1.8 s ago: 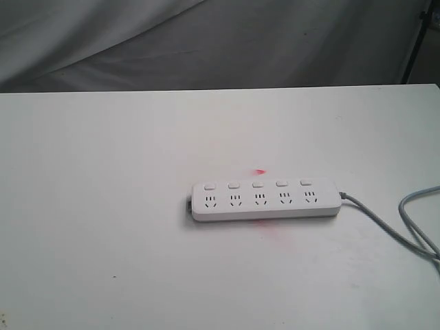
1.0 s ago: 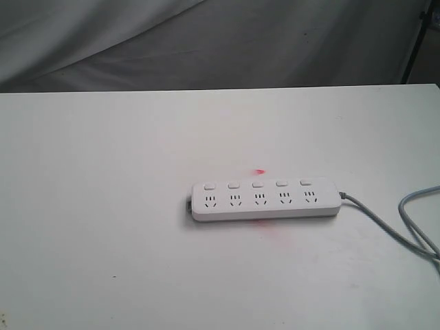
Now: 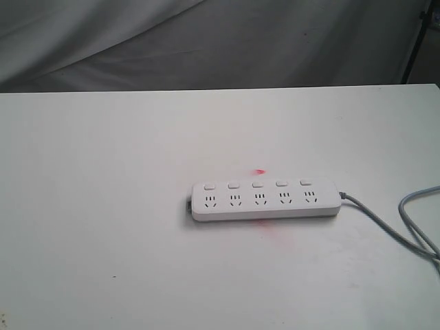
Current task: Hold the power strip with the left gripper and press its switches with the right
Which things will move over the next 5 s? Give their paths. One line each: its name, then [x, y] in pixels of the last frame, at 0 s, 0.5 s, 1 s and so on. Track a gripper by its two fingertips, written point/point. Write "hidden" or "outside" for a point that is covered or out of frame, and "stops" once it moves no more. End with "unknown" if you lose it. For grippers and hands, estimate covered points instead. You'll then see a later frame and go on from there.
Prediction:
left gripper: outside outside outside outside [13, 133]/[30, 171] [81, 146]/[91, 205] [143, 151]/[143, 206] [190, 163]/[188, 213] [204, 162]/[204, 212] [206, 173]/[206, 221] [205, 175]/[206, 221]

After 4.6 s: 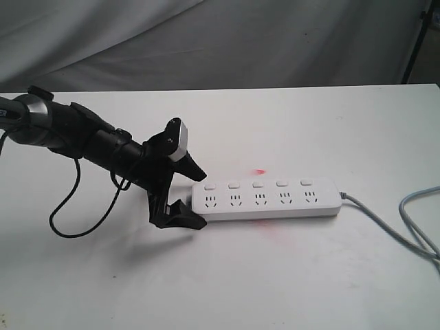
white power strip: [265, 200] [265, 200] [265, 196] [265, 193] [265, 189] stops
left gripper: [206, 176]/[206, 223] [204, 175]/[206, 221] [204, 174]/[206, 217] [203, 174]/[206, 212] [202, 173]/[207, 208] stops

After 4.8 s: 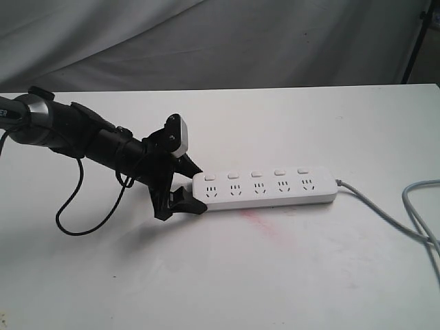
right gripper: outside outside outside outside [270, 64]/[271, 71] [243, 87]/[244, 94] [235, 72]/[235, 85] [230, 66]/[221, 111] [221, 94]/[212, 136] [212, 123]/[206, 164] [204, 131]/[200, 173]

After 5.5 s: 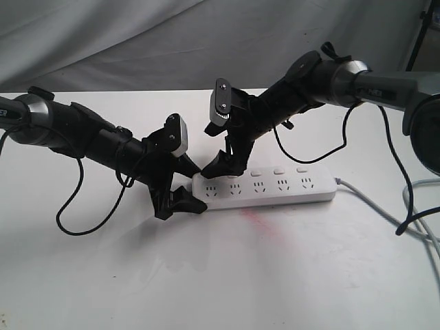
right gripper: [206, 131]/[201, 174] [206, 131]/[202, 174] [206, 130]/[203, 174] [199, 130]/[197, 174] [206, 122]/[204, 167] [214, 113]/[213, 157] [226, 114]/[225, 158] [228, 122]/[225, 167] [227, 125]/[225, 169] [226, 127]/[225, 171] [224, 128]/[224, 172]

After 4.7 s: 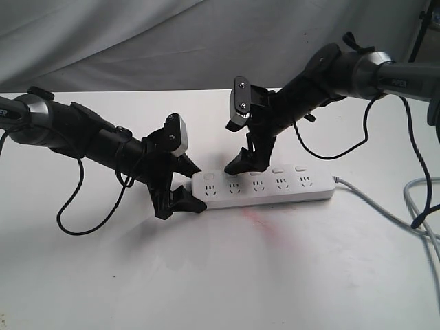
right gripper: [226, 128]/[225, 171] [223, 128]/[224, 172] [224, 120]/[226, 166] [242, 117]/[244, 163] [245, 121]/[248, 166] [245, 124]/[248, 168] [246, 124]/[248, 169] [244, 126]/[245, 170] [258, 117]/[260, 161] [268, 112]/[271, 156] [266, 119]/[269, 163]

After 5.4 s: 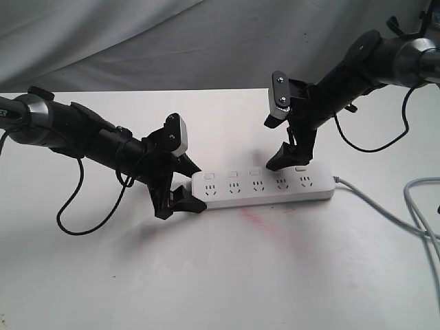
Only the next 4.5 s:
right gripper: [264, 124]/[267, 167] [267, 125]/[269, 168] [267, 125]/[269, 168] [265, 114]/[267, 158] [300, 112]/[301, 153] [295, 119]/[296, 159] [291, 125]/[291, 164] [289, 125]/[289, 165] [282, 103]/[278, 143] [266, 78]/[259, 115]

